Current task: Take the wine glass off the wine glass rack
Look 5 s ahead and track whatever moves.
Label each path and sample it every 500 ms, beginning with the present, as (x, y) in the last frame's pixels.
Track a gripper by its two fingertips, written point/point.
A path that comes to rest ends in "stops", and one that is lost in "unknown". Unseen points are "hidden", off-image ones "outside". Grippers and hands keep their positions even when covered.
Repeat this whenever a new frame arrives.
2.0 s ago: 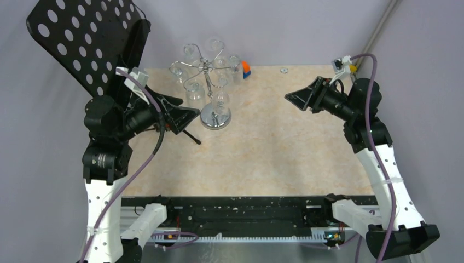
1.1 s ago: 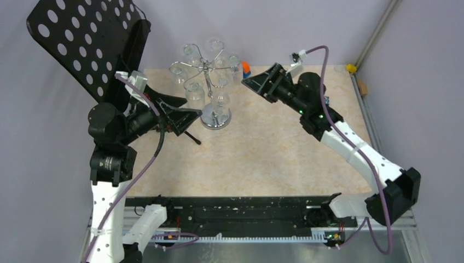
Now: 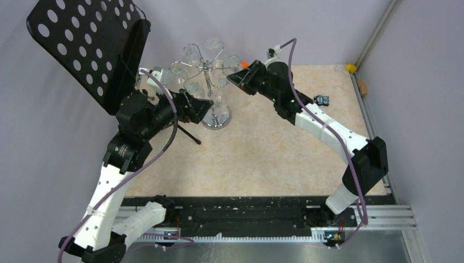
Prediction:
tall clear champagne flute: (221, 97) (226, 89) (223, 94) (222, 92) (222, 89) (221, 87) (238, 92) (253, 101) (250, 108) (248, 112) (248, 112)
robot's left gripper: (195, 97)/(212, 101) (190, 95)/(208, 100) (188, 95)/(206, 99) (188, 95)/(206, 99) (187, 95)/(206, 99) (187, 95)/(206, 99) (203, 97)/(218, 106) (238, 103)/(244, 127) (256, 100)/(258, 112) (259, 106)/(259, 109) (259, 108)/(259, 114)
robot's right gripper: (228, 77)/(229, 79) (227, 74)/(227, 74) (228, 77)/(228, 77) (224, 77)/(224, 77) (218, 75)/(218, 76) (226, 69)/(226, 69) (245, 73)/(245, 74) (267, 87)/(267, 87) (262, 93)/(262, 93) stops

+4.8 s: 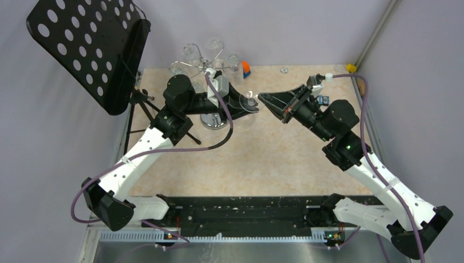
tall clear champagne flute: (247, 113) (248, 111) (247, 94) (245, 87) (244, 80) (245, 79) (263, 70) (300, 61) (311, 72) (297, 91) (283, 109)
robot's left gripper: (259, 107)/(259, 110) (259, 109)/(259, 110) (256, 83)/(256, 84) (241, 56)/(242, 56) (238, 55)/(239, 55) (236, 56)/(237, 57) (234, 61)/(237, 69) (238, 82)/(250, 90) (219, 103)/(234, 114) (214, 108)/(230, 120) (214, 110)/(230, 122)
robot's right gripper: (259, 95)/(259, 95) (260, 94)/(259, 94) (277, 93)/(275, 103) (268, 96)/(262, 102) (266, 91)/(261, 92) (264, 92)/(264, 92) (277, 85)/(277, 85) (314, 68)/(315, 68) (300, 77)/(301, 77) (279, 99)/(280, 99) (278, 105)/(279, 105)

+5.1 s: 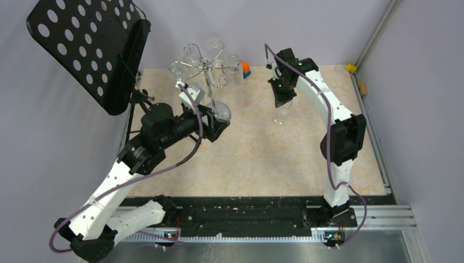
robot's left gripper: (214, 110)/(229, 122) (212, 109)/(228, 120) (208, 91)/(226, 100) (206, 85)/(224, 93) stops
robot's right gripper: (278, 106)/(279, 106) (274, 96)/(283, 93) (267, 74)/(277, 74) (249, 53)/(255, 58) (240, 52)/(244, 59) (237, 54)/(239, 58) (237, 54)/(237, 54) (233, 53)/(234, 55) (235, 53)/(235, 54) (239, 56)/(239, 57) (231, 57)/(231, 57)

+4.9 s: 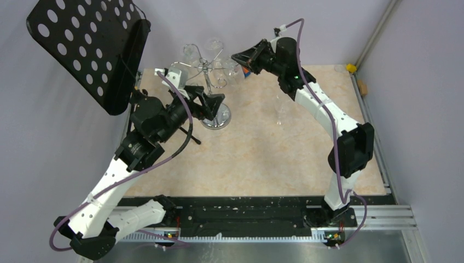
short-stemmed clear wine glass: (233, 70) (225, 68) (228, 59) (246, 53) (280, 56) (285, 67) (287, 79) (281, 88) (272, 94) (263, 100) (264, 96)
robot's left gripper: (205, 87)/(224, 95) (204, 87)/(222, 95) (203, 88)/(222, 95) (207, 91)/(227, 100) (243, 85)/(253, 88) (264, 79)/(262, 71) (271, 79)/(265, 75) (268, 90)/(265, 89) (270, 94)/(269, 94) (266, 102)/(266, 101) (269, 97)/(271, 97)
robot's right gripper: (232, 58)/(232, 58) (226, 54)/(226, 55) (231, 47)/(232, 47) (249, 41)/(249, 41) (292, 43)/(292, 43) (302, 61)/(301, 62) (309, 69)/(308, 69) (309, 79)/(309, 79) (302, 81)/(302, 81) (306, 86)/(300, 95) (315, 102)/(322, 111)

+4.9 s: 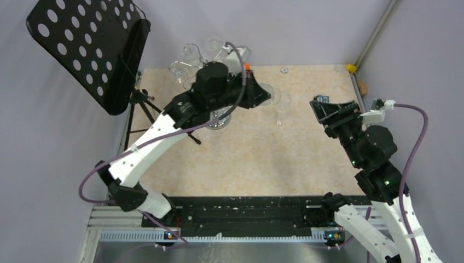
short-stemmed clear wine glass: (264, 95) (262, 104) (260, 111) stops
robot's left gripper: (268, 95)/(269, 95) (265, 119)/(266, 120) (263, 116)/(264, 116) (265, 115)/(266, 116) (261, 113)/(269, 115) (256, 92)/(275, 97) (221, 86)/(245, 90) (188, 85)/(204, 82) (179, 89)/(190, 85) (184, 86)/(191, 83) (186, 85)/(192, 83)
robot's right gripper: (312, 101)/(319, 109) (323, 118)/(333, 125) (324, 124)/(334, 130) (324, 124)/(334, 130) (320, 123)/(330, 129) (315, 122)/(325, 128) (296, 117)/(305, 122) (285, 110)/(292, 116) stops

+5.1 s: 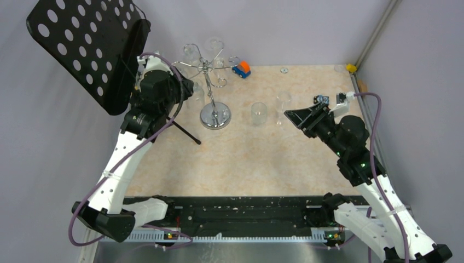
short-stemmed clear wine glass: (194, 94) (194, 95) (193, 95) (190, 94) (186, 94) (184, 91) (185, 90) (192, 89) (200, 91) (207, 93) (218, 102)
robot's left gripper: (186, 85)/(192, 82) (190, 83)/(194, 81) (193, 83)/(193, 82) (189, 85)/(189, 85) (186, 84)/(186, 84) (184, 81)/(184, 81) (186, 77)/(186, 77) (194, 77)/(194, 77) (201, 77)/(201, 77) (207, 83)/(207, 83) (213, 91)/(213, 91)

